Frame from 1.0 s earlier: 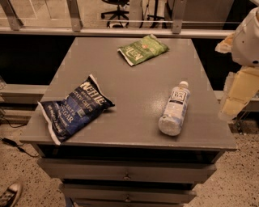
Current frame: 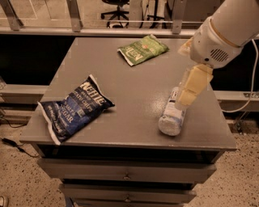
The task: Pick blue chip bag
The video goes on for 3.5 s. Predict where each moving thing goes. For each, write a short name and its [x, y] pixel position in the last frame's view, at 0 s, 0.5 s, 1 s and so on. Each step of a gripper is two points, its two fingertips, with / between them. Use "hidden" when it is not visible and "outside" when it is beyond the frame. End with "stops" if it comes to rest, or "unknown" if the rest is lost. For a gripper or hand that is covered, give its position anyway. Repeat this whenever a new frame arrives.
blue chip bag: [75, 110] [75, 110] [75, 110] [75, 110] [73, 109] [75, 107] [82, 99] [90, 78]
robot gripper: [180, 107]/[180, 51] [149, 105]/[152, 51] [118, 106]/[123, 54] [97, 116]/[102, 72] [85, 116]/[89, 89] [86, 113]/[89, 95] [92, 103]/[93, 95] [99, 82]/[101, 73]

